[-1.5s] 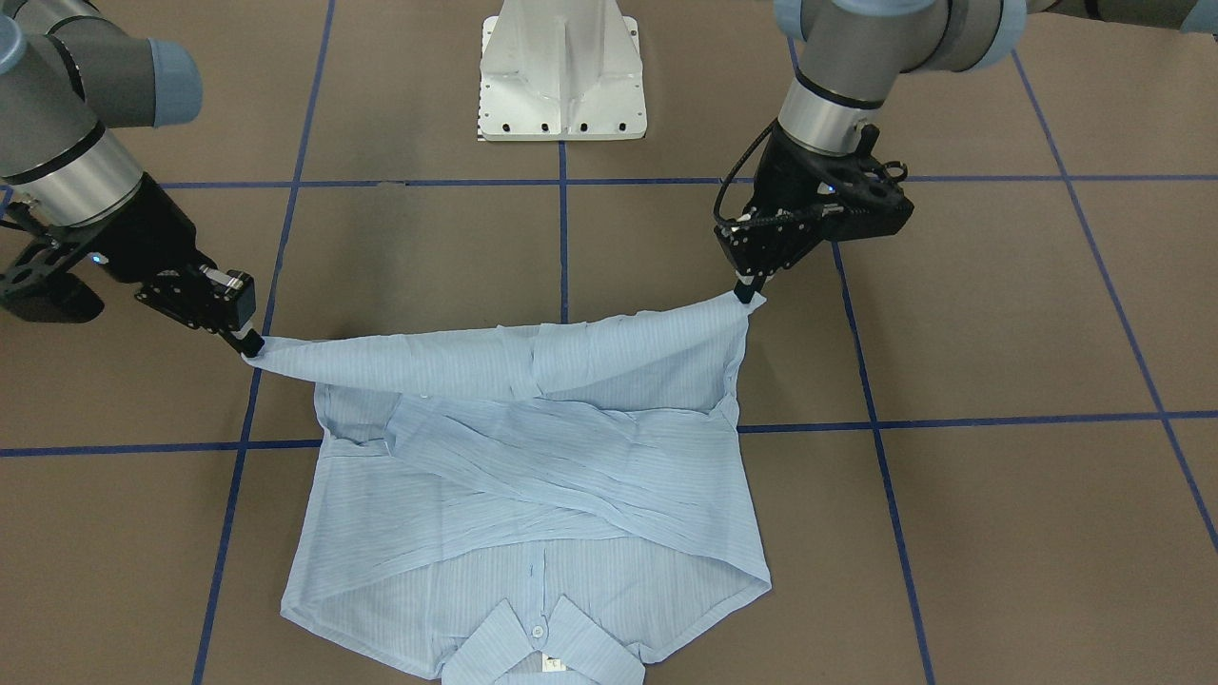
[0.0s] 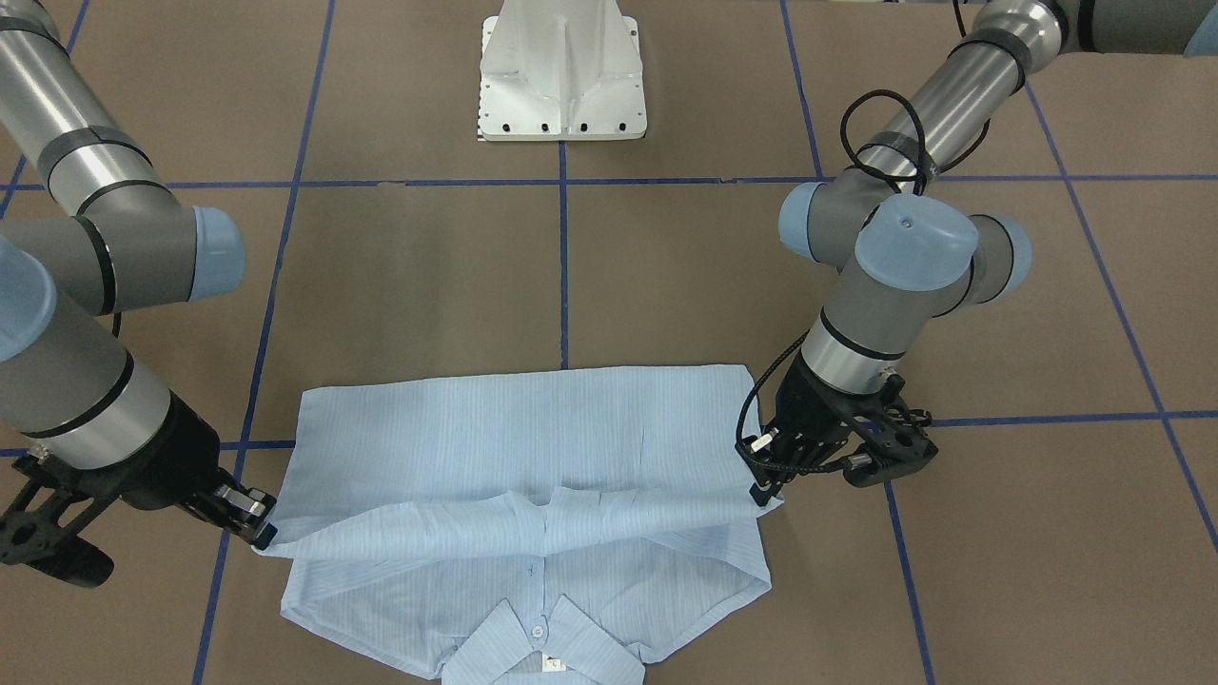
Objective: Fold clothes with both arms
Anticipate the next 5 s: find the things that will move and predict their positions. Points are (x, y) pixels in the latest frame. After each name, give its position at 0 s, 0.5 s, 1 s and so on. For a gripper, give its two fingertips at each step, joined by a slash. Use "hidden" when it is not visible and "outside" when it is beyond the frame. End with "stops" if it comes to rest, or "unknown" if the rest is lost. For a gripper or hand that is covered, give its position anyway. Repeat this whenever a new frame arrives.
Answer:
light blue shirt: (529, 514) (530, 514) (531, 514) (531, 514) (531, 514) (531, 514) (531, 514) (531, 514) (531, 514) (491, 451) (449, 386)
robot's left gripper: (757, 509)/(757, 509) (769, 522)/(769, 522) (772, 523)/(767, 525) (798, 514)/(751, 529) (804, 504)/(742, 523) (797, 499)/(735, 518) (797, 496)/(735, 515) (802, 495)/(741, 514) (806, 494)/(745, 513) (804, 491)/(743, 509) (820, 470)/(760, 486)
robot's right gripper: (269, 550)/(269, 550) (265, 569)/(265, 569) (279, 568)/(279, 568) (322, 563)/(271, 556) (333, 472)/(262, 470) (343, 406)/(277, 407) (355, 397)/(297, 398) (326, 405)/(307, 406) (308, 401)/(308, 401) (274, 290)/(274, 290) (320, 157)/(320, 157)

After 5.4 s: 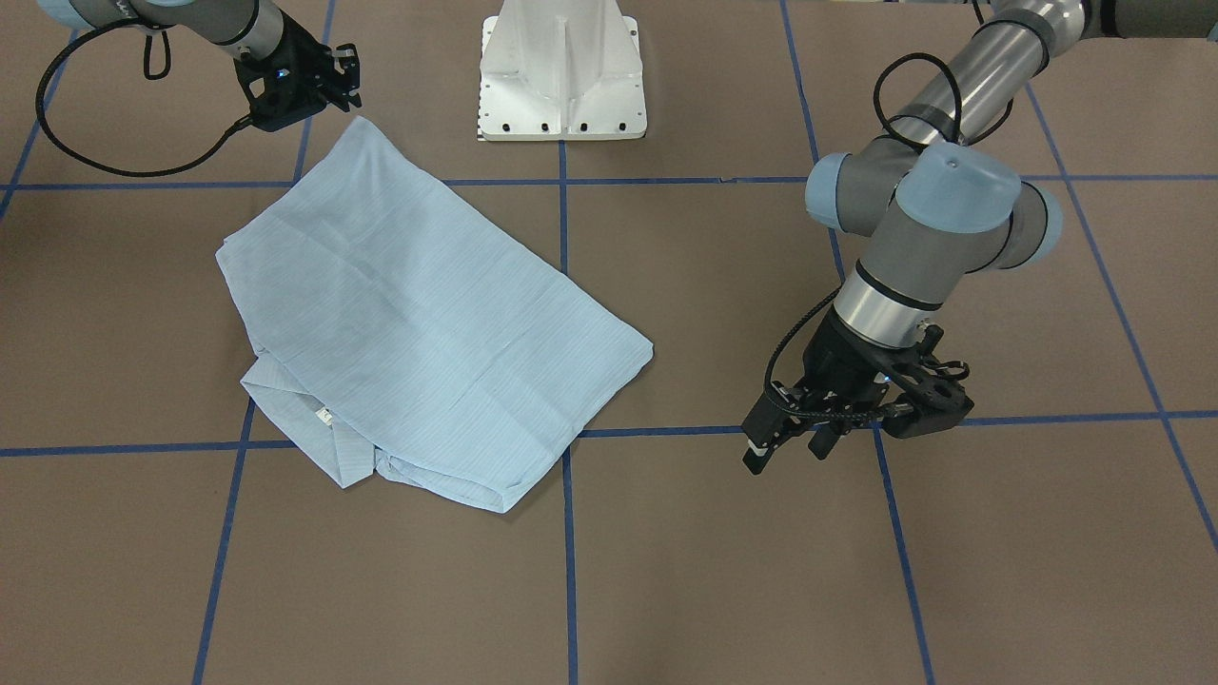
light blue shirt: (415, 331) (415, 331) (415, 331) (415, 331) (415, 331) (415, 331) (415, 331) (426, 338) (439, 346) (491, 392) (520, 434)
robot's left gripper: (812, 458)/(752, 470) (724, 391)/(664, 397) (664, 332)/(608, 344) (656, 326)/(604, 339) (653, 330)/(607, 343) (651, 334)/(608, 346) (643, 338)/(611, 347) (624, 341)/(624, 341) (655, 375)/(654, 376) (690, 488)/(689, 488) (682, 588)/(681, 588)
robot's right gripper: (356, 106)/(353, 108) (404, 124)/(357, 148) (383, 158)/(323, 186) (376, 165)/(315, 193) (373, 166)/(312, 194) (370, 166)/(309, 194) (364, 169)/(303, 196) (361, 172)/(299, 198) (357, 173)/(296, 199) (352, 178)/(290, 203) (350, 183)/(288, 207)

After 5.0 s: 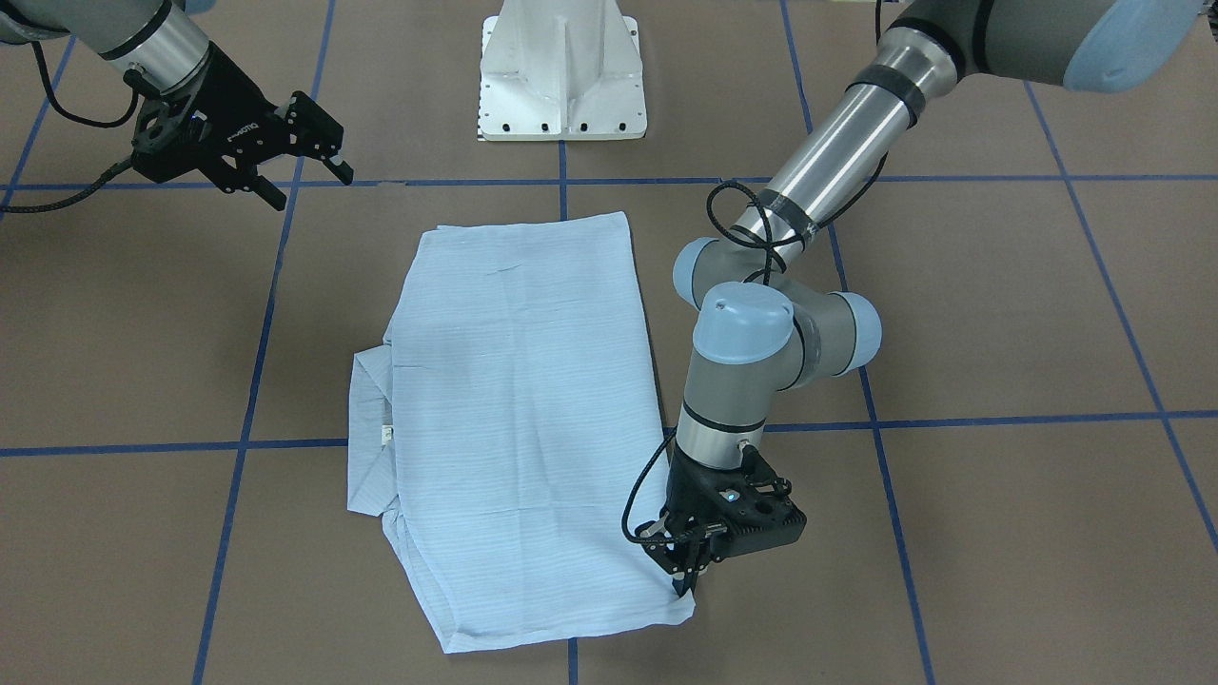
robot's left gripper: (682, 588)/(681, 588) (667, 615)/(667, 615) (691, 610)/(645, 618) (704, 545)/(631, 554) (715, 401)/(651, 410) (672, 268)/(620, 277) (641, 229)/(595, 243) (646, 229)/(600, 244) stops
robot's right gripper: (350, 183)/(288, 207) (351, 187)/(289, 211) (352, 191)/(290, 214) (349, 194)/(287, 217) (346, 199)/(283, 221) (345, 205)/(282, 226) stops

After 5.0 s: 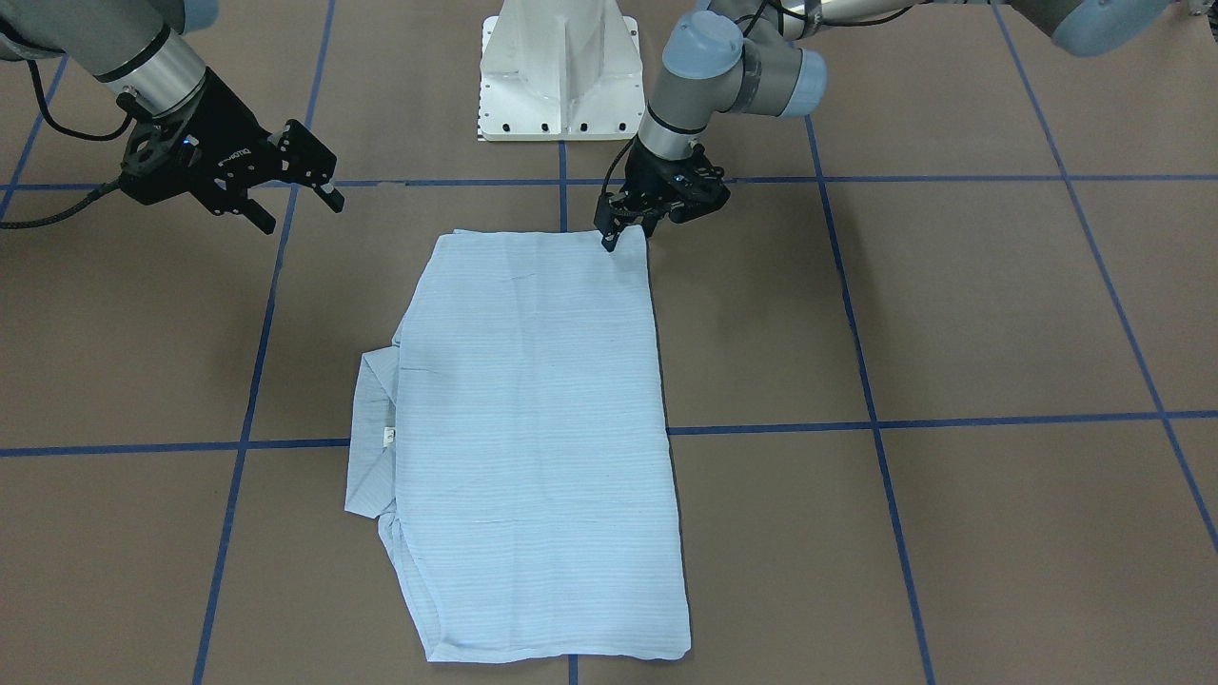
robot's left gripper: (643, 236)/(606, 249) (630, 240)/(614, 246) (619, 241)/(618, 241) (613, 230)/(612, 230) stops
robot's right gripper: (340, 210)/(277, 230) (338, 210)/(275, 230) (337, 210)/(273, 230) (338, 218)/(274, 234) (420, 220)/(357, 219) (486, 230)/(429, 213) (486, 253)/(437, 225) (483, 259)/(436, 228) (483, 257)/(439, 228) (466, 249)/(458, 244) (466, 249)/(458, 243)

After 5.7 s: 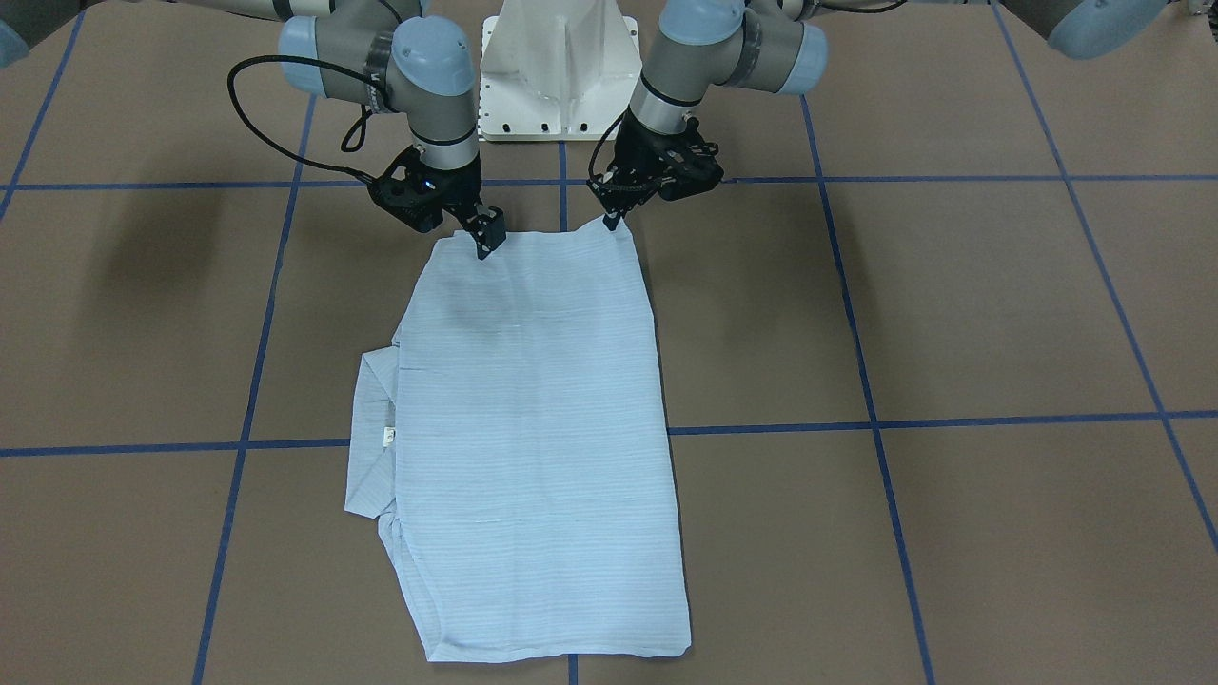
light blue shirt: (529, 449) (529, 449) (529, 449) (529, 449) (529, 447) (529, 445) (529, 444) (528, 419) (527, 391) (530, 341) (534, 316)
robot's left gripper: (609, 228)/(609, 228) (609, 228)/(609, 228) (610, 229)/(609, 229) (610, 229)/(609, 229) (611, 229)/(610, 229) (611, 229)/(610, 229) (611, 229)/(610, 229) (608, 224)/(607, 225) (588, 180)/(587, 180) (582, 90)/(581, 91) (602, 65)/(601, 65)
robot's right gripper: (482, 257)/(438, 228) (483, 256)/(440, 228) (484, 254)/(441, 227) (484, 254)/(441, 227) (476, 251)/(452, 235) (470, 248)/(458, 240) (471, 241)/(470, 240) (476, 228)/(475, 228) (480, 194)/(479, 193) (479, 124)/(477, 124) (479, 104)/(478, 104)

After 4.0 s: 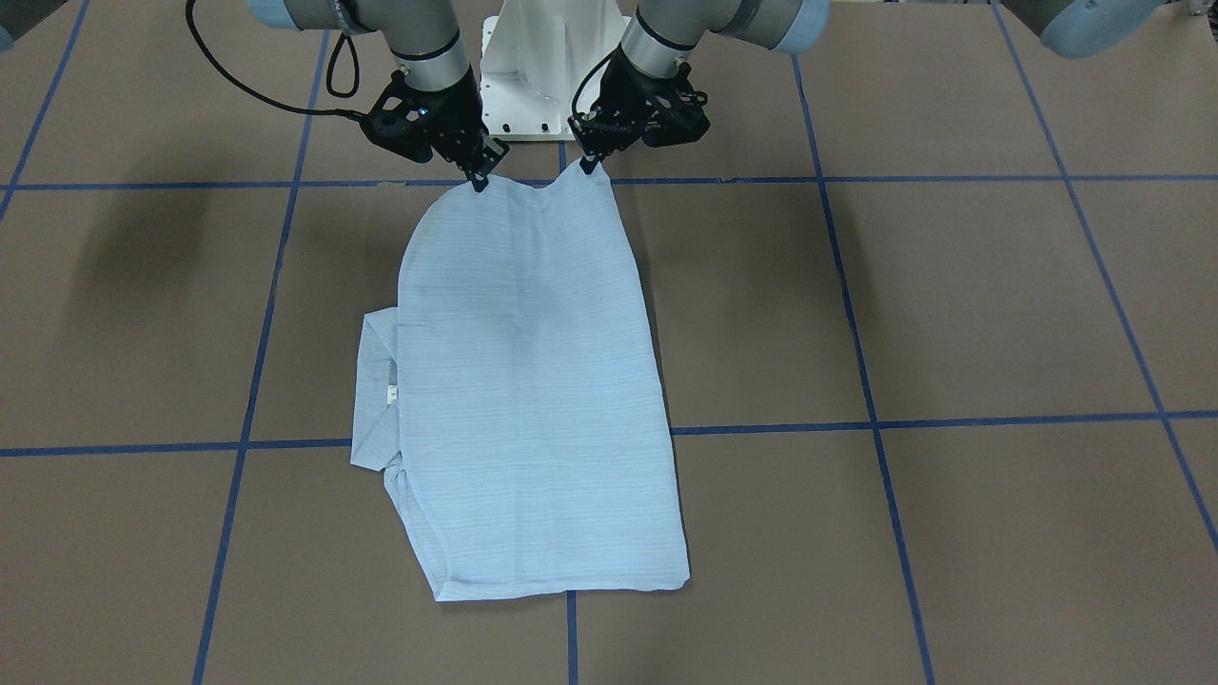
light blue shirt: (527, 390) (530, 338) (534, 316) (539, 314) (543, 320) (544, 340) (546, 359) stops
robot's left gripper: (587, 175)/(586, 175) (583, 86)/(582, 87) (602, 66)/(602, 66) (619, 114)/(619, 114) (644, 184)/(644, 184) (660, 269)/(659, 270) (680, 340)/(679, 341) (680, 375)/(680, 375) (681, 398)/(680, 398) (690, 404)/(677, 411) (755, 416)/(706, 447)
robot's right gripper: (480, 190)/(479, 190) (478, 120)/(477, 120) (479, 107)/(478, 106) (478, 157)/(477, 157) (482, 234)/(481, 233) (492, 315)/(490, 315) (503, 381)/(502, 380) (512, 418)/(511, 418) (509, 427)/(508, 426) (525, 443)/(495, 429) (554, 439)/(490, 413)

